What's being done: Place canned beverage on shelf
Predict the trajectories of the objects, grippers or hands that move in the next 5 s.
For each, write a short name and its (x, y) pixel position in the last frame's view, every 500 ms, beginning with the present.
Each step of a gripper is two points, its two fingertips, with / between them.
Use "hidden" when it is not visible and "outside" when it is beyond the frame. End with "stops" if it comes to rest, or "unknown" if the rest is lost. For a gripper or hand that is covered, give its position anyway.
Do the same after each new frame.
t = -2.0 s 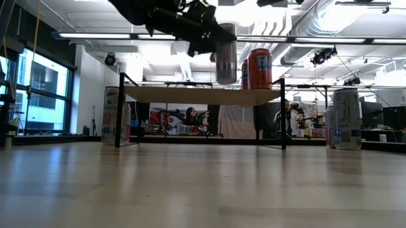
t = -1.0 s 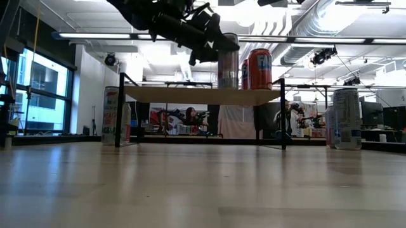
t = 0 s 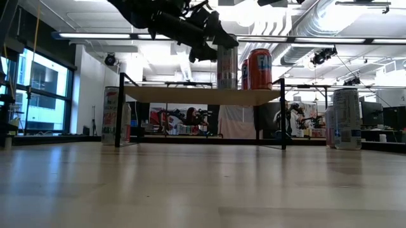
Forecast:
slim silver Diet Coke can: (227, 63) (227, 63) (227, 63) (227, 63) (227, 63) (227, 63) (227, 63) (226, 64) (226, 65) (226, 67) (230, 70)
robot's left gripper: (225, 56)/(235, 45) (218, 46)/(226, 33) (181, 21)/(184, 1) outside outside outside outside (152, 3)/outside (145, 0)/outside outside (141, 0)/outside
robot's right gripper: (259, 5)/(259, 5) (259, 5)/(259, 5) (257, 2)/(257, 2) (231, 24)/(231, 24) (226, 56)/(226, 56) (228, 59)/(228, 59) (227, 65)/(227, 65) (229, 69)/(229, 69) (226, 72)/(226, 72) (212, 62)/(212, 62) (218, 67)/(218, 67)

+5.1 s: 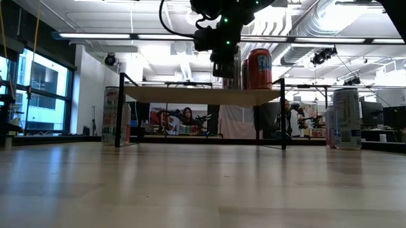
robot's left gripper: (141, 0)/outside (142, 2)/outside (142, 4)/outside outside outside outside outside (131, 6)/outside (118, 67)/(126, 56) (114, 83)/(112, 76) (119, 89)/(114, 83)
robot's right gripper: (219, 68)/(219, 68) (218, 67)/(218, 67) (204, 49)/(204, 49) (209, 12)/(209, 12) outside outside outside outside outside outside outside

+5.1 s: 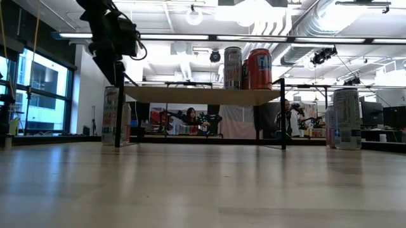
slim silver Diet Coke can: (112, 116) (112, 116) (112, 116) (112, 116) (109, 109) (101, 77) (118, 57) (151, 44) (177, 37) (178, 53) (178, 56)
robot's left gripper: (119, 90)/(114, 84) (115, 96)/(108, 91) (119, 98)/(112, 95) (118, 98)/(113, 95) (111, 93)/(108, 90) (94, 62)/(95, 58) (98, 15)/(101, 0) outside (171, 29)/(175, 21) (173, 39)/(178, 31) (172, 48)/(178, 41)

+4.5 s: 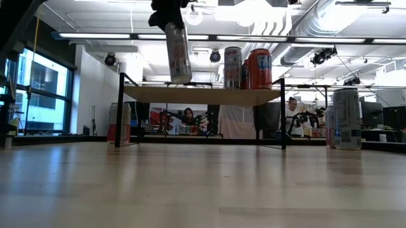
slim silver Diet Coke can: (178, 53) (178, 56) (178, 60) stops
robot's left gripper: (173, 39)/(178, 31) (172, 48)/(178, 41) (174, 48)/(179, 41) (173, 50)/(181, 40) (173, 48)/(182, 36) (174, 25)/(183, 9) outside (148, 8)/outside (151, 31)/(152, 24) (160, 55)/(160, 55) (167, 60)/(167, 59)

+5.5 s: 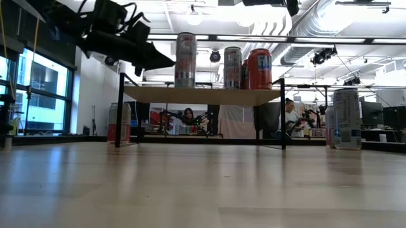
slim silver Diet Coke can: (185, 62) (203, 64) (211, 65) (213, 65) (221, 67) (225, 67) (225, 67) (225, 67) (228, 67) (230, 66) (233, 66)
robot's left gripper: (174, 64)/(174, 64) (193, 64)/(193, 64) (200, 62)/(200, 62) (202, 61)/(202, 61) (213, 64)/(213, 64) (210, 61)/(210, 61) (212, 64)/(212, 64) (213, 60)/(213, 60) (216, 58)/(216, 58) (220, 62)/(220, 62) (218, 71)/(218, 71)

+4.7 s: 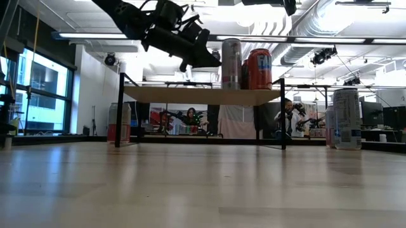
robot's left gripper: (219, 64)/(219, 64) (220, 77)/(220, 77) (224, 76)/(224, 76) (220, 76)/(220, 76) outside outside outside outside outside outside outside
robot's right gripper: (243, 3)/(243, 3) (243, 3)/(243, 3) (244, 3)/(244, 3) (244, 3)/(244, 3) (242, 1)/(242, 1) outside outside outside outside outside outside/(243, 9)

